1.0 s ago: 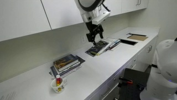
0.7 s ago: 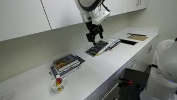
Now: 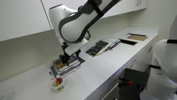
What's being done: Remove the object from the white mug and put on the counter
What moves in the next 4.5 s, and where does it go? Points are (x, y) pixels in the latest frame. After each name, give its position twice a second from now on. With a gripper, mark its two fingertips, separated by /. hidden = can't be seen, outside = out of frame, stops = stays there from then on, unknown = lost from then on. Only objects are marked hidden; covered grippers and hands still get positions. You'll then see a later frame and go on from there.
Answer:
red and yellow glue stick: (58, 82) (58, 82) (58, 82) (56, 80) (53, 77) (57, 71) (76, 67) (91, 69) (95, 71) (96, 72)
gripper: (77, 58)/(68, 65) (70, 68)/(60, 74) (65, 73)/(55, 80) (60, 75)/(53, 80) (56, 77)/(53, 79) (55, 68)/(51, 70) (76, 63)/(74, 66) (88, 68)/(87, 71) (92, 70)/(93, 72) (86, 67)/(88, 72)

